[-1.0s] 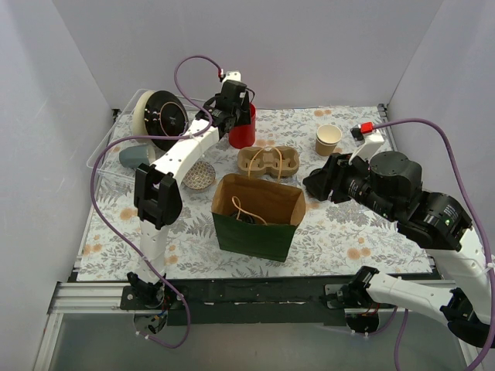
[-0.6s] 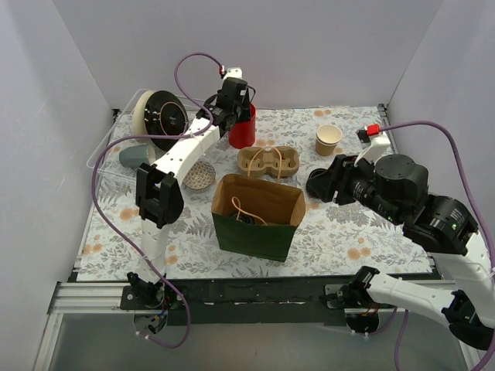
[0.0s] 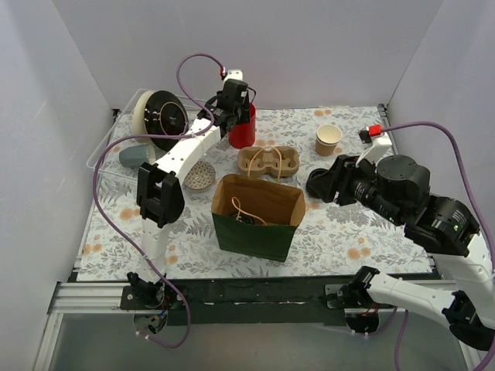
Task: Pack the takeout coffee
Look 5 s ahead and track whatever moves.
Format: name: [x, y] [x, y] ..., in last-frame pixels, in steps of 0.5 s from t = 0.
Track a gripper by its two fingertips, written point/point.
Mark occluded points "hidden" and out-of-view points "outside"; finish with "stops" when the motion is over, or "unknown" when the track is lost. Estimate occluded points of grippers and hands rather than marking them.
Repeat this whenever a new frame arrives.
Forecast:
white wrapped straw: hidden hidden hidden hidden hidden hidden hidden [238, 89] [227, 97] [245, 161] [247, 204]
robot's left gripper: [231, 115]/[243, 115] [233, 119]/[243, 119] [234, 117]/[241, 117] [236, 116]/[238, 116] [235, 113]/[237, 113] [231, 99]/[233, 99] [234, 104]/[236, 104] [230, 77]/[232, 77] [185, 113]/[186, 113] [222, 167]/[223, 167] [229, 180]/[235, 179]
robot's right gripper: [311, 180]/[324, 178] [316, 183]/[330, 181] [317, 183]/[331, 181] [316, 184]/[330, 183] [315, 186]/[328, 184] [315, 185]/[328, 183] [319, 186]/[332, 185] [318, 184]/[330, 183] [334, 185]/[346, 185] stops

